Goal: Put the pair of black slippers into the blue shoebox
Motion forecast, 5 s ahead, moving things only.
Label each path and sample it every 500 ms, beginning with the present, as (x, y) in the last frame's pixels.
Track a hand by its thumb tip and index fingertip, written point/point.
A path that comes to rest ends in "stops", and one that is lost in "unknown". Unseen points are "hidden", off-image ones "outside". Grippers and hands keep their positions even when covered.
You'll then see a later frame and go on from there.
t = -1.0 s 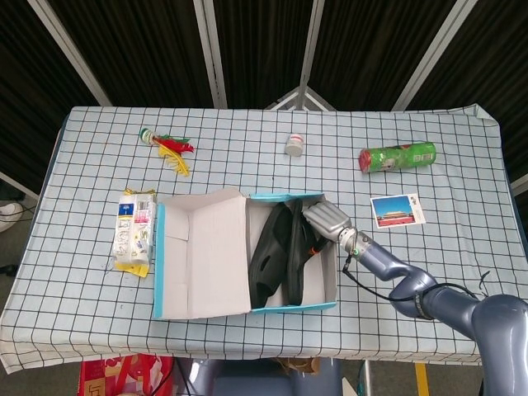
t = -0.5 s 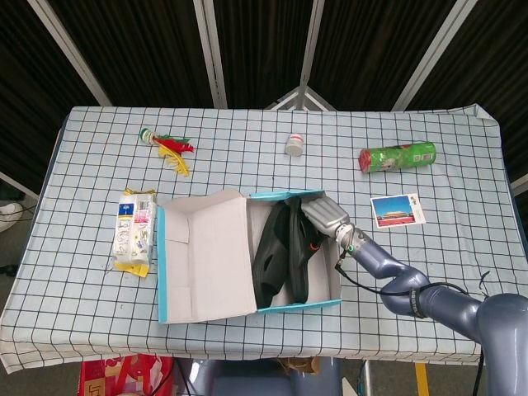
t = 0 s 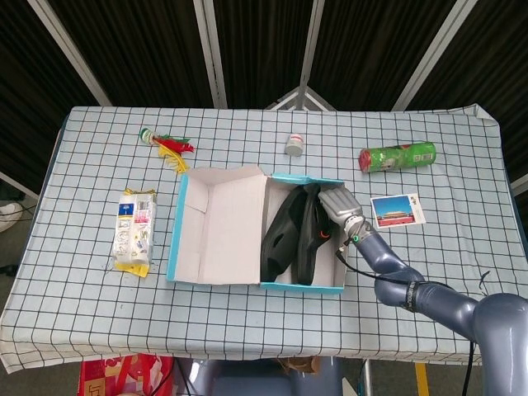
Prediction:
blue shoebox: (258, 230) (262, 224) (262, 224) (260, 230) (259, 231) (265, 229) (260, 249) (257, 257) (259, 255) stops
black slipper: (282, 235) (285, 229) (285, 230) (283, 235) (282, 238) (289, 235) (282, 256) (280, 262) (283, 258) stops
black slipper: (313, 233) (317, 229) (317, 231) (314, 237) (314, 238) (321, 235) (316, 256) (313, 260) (315, 255) stops
five-fingered robot hand: (322, 237)/(315, 200) (327, 235)/(321, 197) (328, 238)/(322, 199) (327, 243)/(318, 204) (330, 244)/(318, 204) (337, 241)/(325, 202) (333, 260)/(318, 221) (330, 262)/(313, 216) (335, 257)/(317, 206) (349, 248)/(332, 196) (361, 240)/(348, 183)

